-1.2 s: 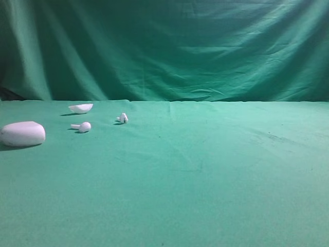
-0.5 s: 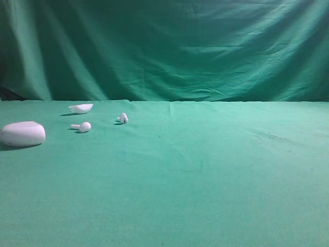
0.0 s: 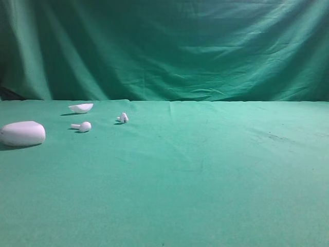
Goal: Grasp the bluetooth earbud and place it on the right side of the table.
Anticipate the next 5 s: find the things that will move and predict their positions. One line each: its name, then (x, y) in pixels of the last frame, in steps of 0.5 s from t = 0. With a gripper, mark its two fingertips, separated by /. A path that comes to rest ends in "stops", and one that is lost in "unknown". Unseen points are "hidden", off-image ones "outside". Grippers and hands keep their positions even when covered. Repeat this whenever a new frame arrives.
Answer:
white bluetooth earbud: (123, 118) (123, 118) (123, 118) (123, 118) (123, 118) (123, 118) (123, 118) (132, 85) (199, 37) (277, 61) (310, 124)
black two-finger gripper: outside outside outside (232, 39)/(245, 40) (123, 87)/(145, 86) (111, 113)/(138, 111) (112, 124)/(134, 122) (128, 88)/(137, 87) (196, 39)/(205, 38) (275, 64)/(285, 62) (306, 129)/(319, 128)

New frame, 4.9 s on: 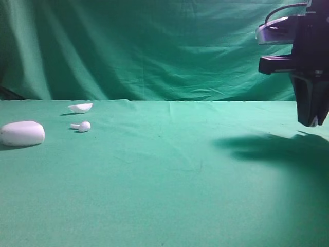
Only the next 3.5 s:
white bluetooth earbud: (311, 121) (309, 125) (308, 127) stops

